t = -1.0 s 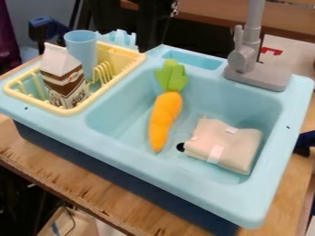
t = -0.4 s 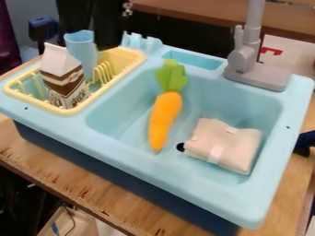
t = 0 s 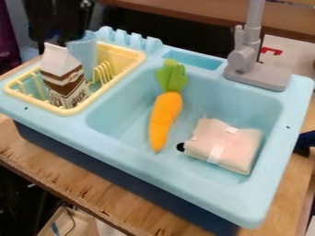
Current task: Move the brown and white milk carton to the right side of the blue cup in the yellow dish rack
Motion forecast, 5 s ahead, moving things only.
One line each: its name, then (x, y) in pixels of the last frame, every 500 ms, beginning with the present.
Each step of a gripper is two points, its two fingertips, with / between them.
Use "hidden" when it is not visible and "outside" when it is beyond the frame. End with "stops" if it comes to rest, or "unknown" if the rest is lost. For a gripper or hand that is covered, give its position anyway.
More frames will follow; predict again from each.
brown and white milk carton: (64, 79) (64, 79) (64, 79) (64, 79) (68, 73) (81, 56) (103, 27) (109, 32) (110, 33) (110, 42) (110, 50)
black robot gripper: (38, 37)/(70, 42) (27, 25)/(57, 35) (31, 38)/(62, 45) (36, 49)/(65, 56) (45, 45)/(73, 52) (58, 29)/(83, 39) outside (95, 0)/(116, 8) (95, 0)/(116, 9) (96, 11)/(118, 21) (96, 22)/(118, 32)

